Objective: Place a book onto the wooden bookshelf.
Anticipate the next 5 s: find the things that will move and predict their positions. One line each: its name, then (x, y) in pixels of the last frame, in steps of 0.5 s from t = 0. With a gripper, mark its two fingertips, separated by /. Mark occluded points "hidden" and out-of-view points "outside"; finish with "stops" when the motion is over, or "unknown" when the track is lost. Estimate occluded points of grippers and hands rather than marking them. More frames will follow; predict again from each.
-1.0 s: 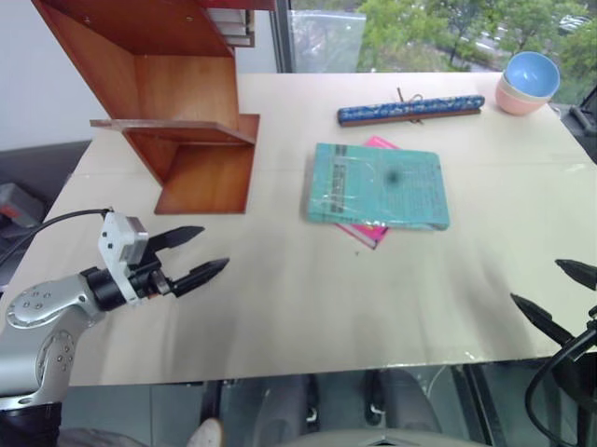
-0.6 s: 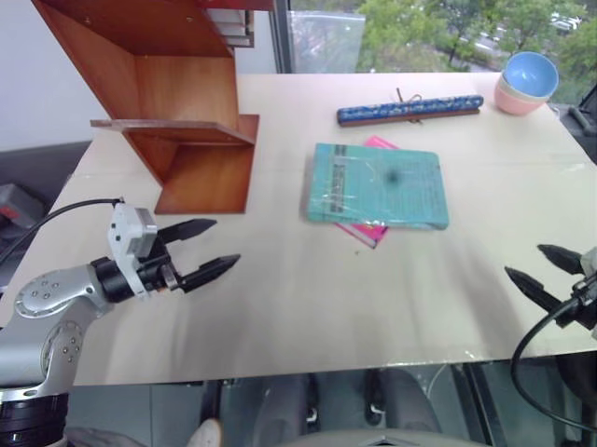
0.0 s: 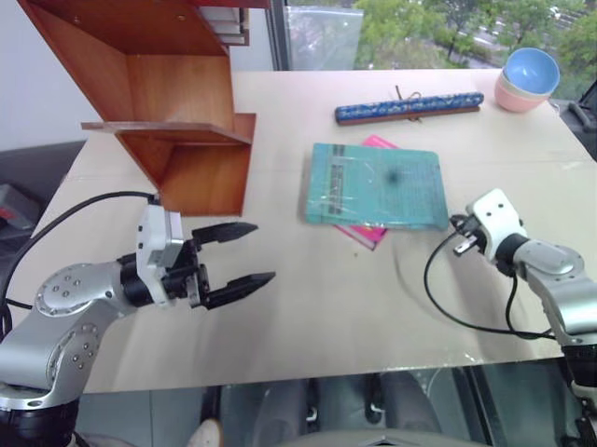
teal book: (377, 186) (349, 183) (342, 183) (343, 183) (347, 183) (348, 183) (348, 184) (348, 184) (348, 186) (338, 187) (322, 194)
left gripper: (258, 226)/(276, 273) (257, 235)/(275, 278) (261, 232)/(281, 272) (267, 226)/(290, 253) (282, 216)/(304, 219) (306, 198)/(319, 183) (307, 196)/(318, 181) (308, 193)/(317, 178) (312, 190)/(320, 175) (295, 192)/(302, 177) (280, 200)/(286, 186)
right gripper: (451, 217)/(451, 224) (410, 217)/(409, 223) (388, 223)/(384, 228) (391, 228)/(384, 236) (421, 233)/(403, 253) (453, 226)/(421, 264) (451, 222)/(419, 258) (449, 218)/(417, 253) (446, 214)/(413, 249) (430, 214)/(398, 249) (421, 218)/(392, 254)

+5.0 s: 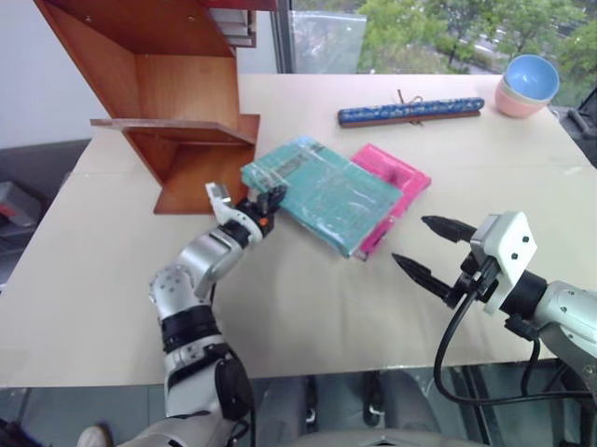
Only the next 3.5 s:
teal book: (322, 194) (281, 138) (232, 63) (174, 35) (155, 82) (146, 115) (147, 113) (152, 112)
left gripper: (280, 200)/(286, 186) (249, 136)/(258, 127) (213, 51)/(225, 47) (169, 11)/(181, 21) (177, 64)/(185, 82) (173, 91)/(177, 140) (165, 65)/(176, 134) (304, 190)/(314, 244)
right gripper: (421, 218)/(392, 254) (444, 197)/(412, 233) (472, 172)/(437, 208) (481, 152)/(444, 191) (453, 141)/(419, 186) (434, 128)/(403, 178) (434, 111)/(405, 160) (464, 94)/(434, 145)

